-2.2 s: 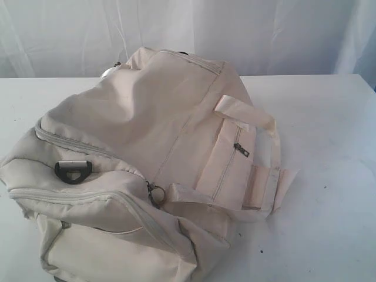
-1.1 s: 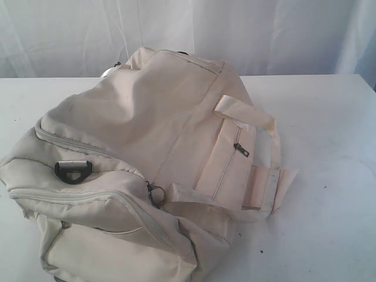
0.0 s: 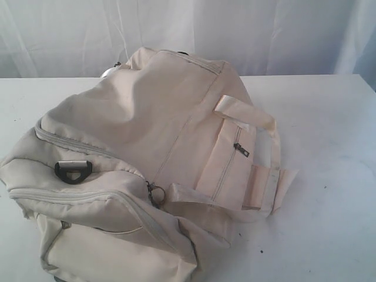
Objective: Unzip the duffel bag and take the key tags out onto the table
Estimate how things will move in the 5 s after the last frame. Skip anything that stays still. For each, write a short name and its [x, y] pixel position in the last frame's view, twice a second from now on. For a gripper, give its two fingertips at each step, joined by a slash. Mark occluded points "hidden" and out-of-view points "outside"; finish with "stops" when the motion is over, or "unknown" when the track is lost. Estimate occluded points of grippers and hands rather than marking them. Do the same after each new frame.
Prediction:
beige duffel bag: [144, 167] [144, 167] [144, 167] [144, 167] [143, 167] [139, 165] [135, 164] [124, 163] [126, 171] [127, 180] [128, 185]
robot's left gripper: outside [3, 203]/[4, 159] [17, 203]/[20, 161] [24, 199]/[27, 170] [31, 210]/[42, 170] [39, 191]/[45, 178] [20, 170]/[24, 164] outside outside outside outside/[8, 78]
robot's right gripper: outside outside [244, 32]/[244, 33] [191, 43]/[221, 42] [185, 83]/[213, 72] [197, 86]/[204, 84] [204, 58]/[206, 58] [214, 45]/[215, 45] [219, 78]/[220, 78] [220, 97]/[222, 97] [217, 77]/[233, 75]

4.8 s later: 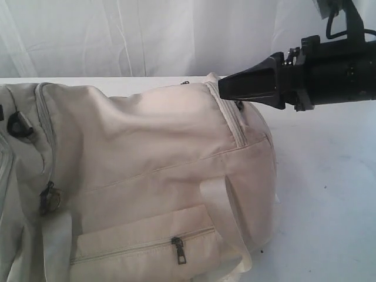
robot's left gripper: outside outside/[3, 55] outside outside/[22, 138] [4, 152]/[16, 148] outside/[3, 148] outside outside outside stops
robot's right gripper: [216, 87]/[231, 88] [229, 52]/[251, 56] [220, 75]/[239, 82] [220, 90]/[238, 96] [197, 120]/[215, 121] [219, 115]/[221, 115] [253, 103]/[256, 104] [222, 77]/[235, 70] [97, 172]/[117, 142] outside/[25, 169] outside/[11, 183]

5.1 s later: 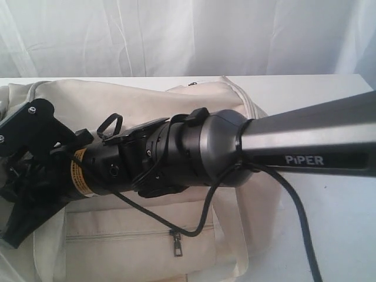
robot's left gripper: outside outside outside outside outside outside outside outside outside [13, 29]/[50, 31] [35, 64]/[70, 70]
robot's right gripper: outside/[11, 184] [10, 171]/[12, 169] [5, 151]/[7, 149] [8, 106]/[10, 104] [21, 66]/[22, 65] [44, 59]/[45, 59] [65, 53]/[67, 53] [67, 52]/[68, 51] [63, 50]/[64, 49] [61, 57]/[62, 57] [69, 63]/[70, 62]

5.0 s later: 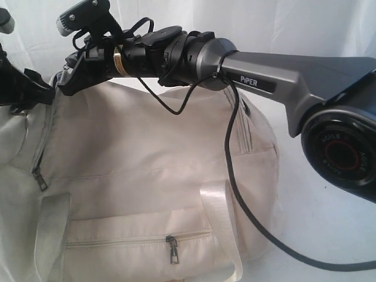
robot's left gripper: [35, 64]/[70, 70] [50, 73]/[74, 79] [61, 77]/[67, 78] [37, 61]/[43, 62] [12, 61]/[18, 62] [7, 53]/[35, 67] [64, 52]/[90, 74] [79, 66]/[91, 76] [83, 70]/[87, 74] [49, 53]/[54, 57] [27, 52]/[33, 55]
robot's right gripper: [69, 63]/[70, 62] [63, 59]/[64, 58] [73, 53]/[74, 52] [81, 62]/[82, 61] [72, 64]/[73, 63] [95, 58]/[96, 57] [87, 64]/[88, 63] [86, 65]/[87, 64] stops

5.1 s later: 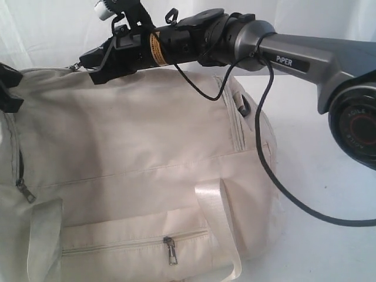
robot's left gripper: [20, 52]/[26, 55] [16, 55]/[22, 58] [17, 55]/[23, 58] [16, 55]/[22, 58] [15, 55]/[21, 58] [14, 55]/[20, 58] [12, 55]/[18, 58] [12, 55]/[18, 58] [12, 55]/[18, 58] [12, 55]/[18, 58] [9, 48]/[16, 50]
robot's right gripper: [85, 61]/[85, 61] [127, 52]/[128, 52] [179, 40]/[180, 40] [235, 39]/[235, 39] [240, 46]/[241, 46] [223, 76]/[223, 76] [218, 89]/[218, 89] [222, 87]/[222, 87] [227, 116]/[228, 116] [237, 156]/[237, 156] [241, 147]/[253, 137]

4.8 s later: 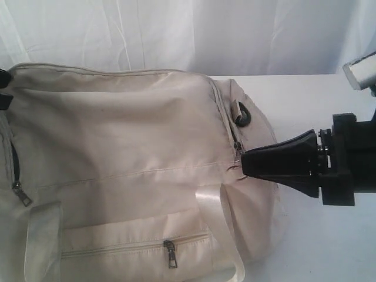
robot's left gripper: [10, 51]/[16, 54] [12, 39]/[18, 41] [10, 37]/[16, 40] [30, 42]/[36, 45] [47, 28]/[52, 31] [48, 27]/[53, 30] [46, 26]/[55, 31] [34, 9]/[64, 26] [35, 12]/[56, 44] [53, 35]/[73, 61] [64, 63]/[84, 83]
robot's right gripper: [240, 161]/[242, 158] [254, 99]/[276, 85] [248, 100]/[270, 86] [247, 113]/[269, 101] [214, 78]/[234, 73] [206, 89]/[213, 87] [188, 90]/[189, 90] [181, 98]/[181, 97] [186, 78]/[187, 77] stops

